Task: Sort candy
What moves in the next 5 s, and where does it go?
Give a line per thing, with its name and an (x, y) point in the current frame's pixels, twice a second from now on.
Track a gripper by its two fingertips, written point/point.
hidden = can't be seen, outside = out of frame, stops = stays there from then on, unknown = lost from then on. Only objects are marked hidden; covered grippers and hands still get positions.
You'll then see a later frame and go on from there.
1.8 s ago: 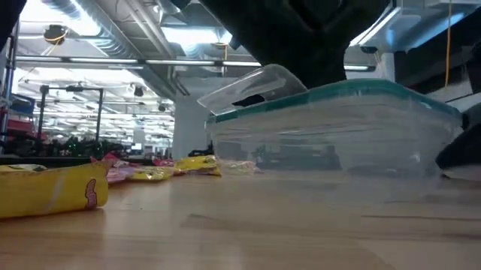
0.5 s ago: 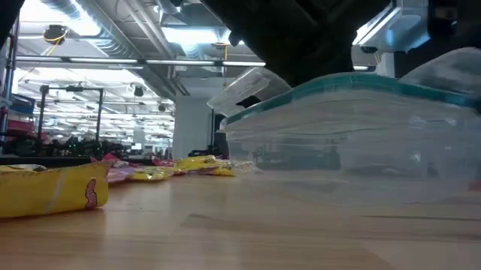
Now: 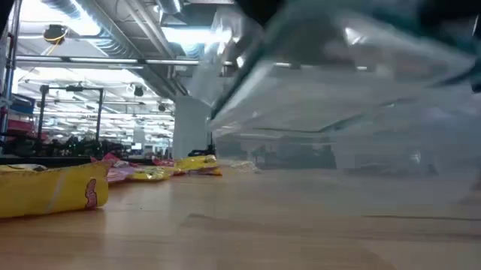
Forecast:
clear plastic container: (350, 150) (346, 149) (346, 149) (346, 149) (346, 149) (346, 149) (346, 149) (346, 149) (346, 149) (329, 149) (313, 149)
clear lid with teal rim: (346, 59) (334, 36) (359, 87) (375, 119) (380, 131) stops
yellow candy packet: (50, 191) (50, 191) (50, 191) (50, 191) (50, 191) (50, 191) (51, 193) (65, 178) (274, 67) (255, 123) (240, 167)
left gripper: (263, 26)/(286, 19) outside outside outside outside outside (1, 187)/(18, 178) (15, 184)/(36, 174) (257, 67)/(271, 62) (239, 121)/(254, 117) (219, 163)/(240, 160)
right gripper: (440, 52)/(425, 19) outside (395, 83)/(349, 75) (392, 115)/(365, 110) (395, 122)/(368, 116) outside outside outside outside outside outside

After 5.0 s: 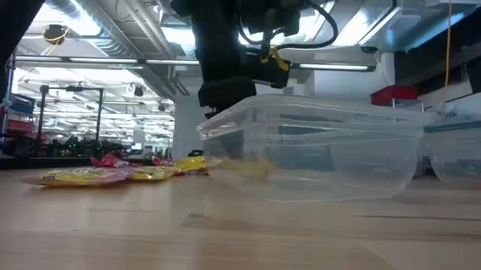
yellow candy packet with pink edges: (79, 177) (79, 177) (79, 177) (79, 177) (91, 152) (194, 82) (286, 124) (284, 172) (285, 172) (285, 172) (290, 172)
yellow candy packet: (141, 174) (141, 174) (141, 174) (141, 174) (141, 174) (141, 174) (141, 174) (141, 174) (141, 174) (141, 174) (148, 143)
left gripper: (219, 163)/(240, 160) (191, 108)/(195, 103) (62, 157)/(77, 154) (61, 171)/(77, 167) (71, 157)/(86, 152) (171, 90)/(181, 86) (268, 126)/(276, 124) (239, 154)/(247, 152) (180, 150)/(188, 147) (122, 145)/(129, 142) (121, 125)/(129, 121)

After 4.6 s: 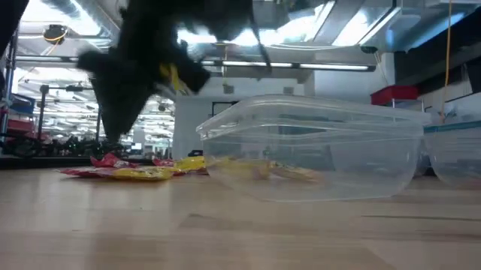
clear plastic container: (313, 149) (320, 149) (327, 149) stops
yellow candy packet: (240, 167) (246, 167) (252, 168) stops
yellow candy packet with pink edges: (286, 172) (291, 172) (297, 172) stops
yellow candy packet: (141, 174) (149, 135) (158, 96) (190, 96) (237, 122) (285, 148) (304, 158) stops
flat red candy packet: (93, 173) (93, 173) (92, 173) (92, 173) (92, 173) (92, 173) (92, 173) (92, 173) (83, 173) (77, 173) (77, 173)
left gripper: (110, 144)/(117, 141) (124, 121)/(132, 117) (137, 98)/(146, 92) (164, 92)/(173, 86) (200, 97)/(208, 93) (235, 103)/(243, 99) (200, 120)/(207, 117) (158, 154)/(165, 153) (154, 138)/(161, 137) (156, 125)/(162, 125) (155, 137)/(161, 137)

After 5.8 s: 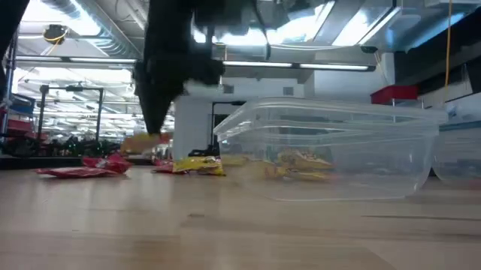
clear plastic container: (329, 149) (329, 149) (325, 149) (316, 149) (306, 149) (302, 149) stops
yellow candy packet with pink edges: (299, 174) (299, 174) (295, 174) (286, 174) (276, 175) (272, 175) stops
yellow candy packet: (146, 142) (218, 123) (268, 147) (266, 154) (264, 161) stops
left gripper: (152, 139)/(158, 137) (218, 108)/(225, 106) (259, 119)/(267, 117) (242, 97)/(251, 95) (225, 76)/(235, 73) outside outside outside outside outside outside

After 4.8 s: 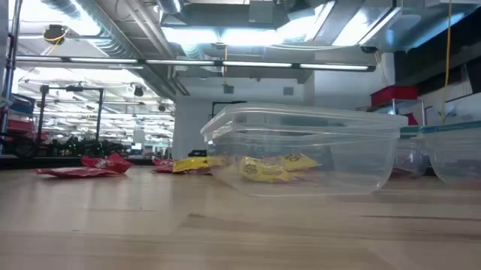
clear plastic container: (302, 149) (302, 149) (302, 149) (302, 149) (275, 137) (292, 150) (292, 150) (290, 147) (281, 136) (271, 128) (286, 149)
yellow candy packet: (247, 169) (247, 169) (247, 169) (247, 169) (239, 163) (254, 167) (254, 167) (252, 166) (246, 162) (240, 159) (238, 167)
yellow candy packet with pink edges: (272, 175) (272, 175) (272, 175) (272, 175) (251, 167) (257, 176) (257, 176) (258, 174) (257, 169) (255, 167) (265, 177)
yellow candy packet: (295, 163) (295, 163) (295, 163) (295, 163) (280, 145) (292, 163) (292, 163) (291, 160) (285, 151) (275, 144) (268, 167)
yellow candy packet: (263, 164) (263, 164) (263, 164) (263, 166) (251, 154) (265, 164) (265, 164) (265, 162) (259, 156) (248, 151) (247, 163)
yellow candy packet: hidden hidden (198, 57) (248, 132) (239, 154) (240, 161) (240, 161) (237, 162) (229, 160) (223, 160) (221, 170)
yellow candy packet: (198, 164) (198, 164) (198, 164) (198, 164) (198, 164) (198, 164) (198, 164) (198, 165) (196, 165) (195, 157) (198, 116)
left gripper: outside outside (190, 57)/(198, 54) (234, 135)/(245, 133) (222, 157)/(232, 154) (245, 107)/(253, 105) (194, 119)/(199, 117) (178, 149)/(182, 147) (181, 169)/(187, 166) (180, 164)/(186, 161) (183, 124)/(189, 121)

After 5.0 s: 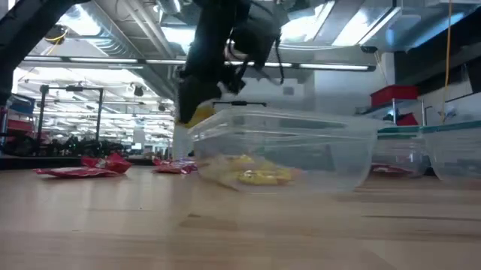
clear plastic container: (286, 149) (286, 149) (286, 149) (286, 149) (286, 149) (328, 148) (338, 149) (338, 149) (336, 144) (335, 139) (343, 148)
yellow candy packet: (238, 167) (238, 167) (238, 167) (238, 167) (238, 167) (271, 169) (282, 170) (282, 170) (280, 167) (282, 165) (280, 171)
yellow candy packet with pink edges: (265, 177) (265, 177) (265, 177) (265, 177) (265, 177) (302, 181) (311, 182) (311, 182) (311, 178) (316, 174) (325, 183)
yellow candy packet: (268, 167) (268, 167) (268, 167) (268, 167) (268, 167) (302, 169) (311, 170) (311, 170) (310, 165) (313, 161) (319, 171)
yellow candy packet: (247, 163) (247, 163) (247, 163) (247, 163) (247, 163) (281, 165) (293, 165) (293, 165) (293, 163) (296, 160) (296, 167)
yellow candy packet: (221, 170) (221, 170) (221, 170) (221, 170) (221, 170) (249, 174) (256, 174) (256, 174) (255, 171) (257, 169) (263, 175)
yellow candy packet: (198, 116) (271, 81) (263, 137) (268, 149) (271, 157) (306, 159) (319, 164) (319, 164) (319, 159) (322, 155) (325, 167)
left gripper: (183, 124)/(189, 121) (256, 90)/(264, 87) (247, 154)/(257, 151) (224, 125)/(233, 123) (194, 121)/(201, 121) (219, 151)/(237, 149) (231, 143)/(243, 142) (226, 155)/(240, 153) (224, 165)/(238, 163) (226, 169)/(237, 168) (226, 167)/(235, 167)

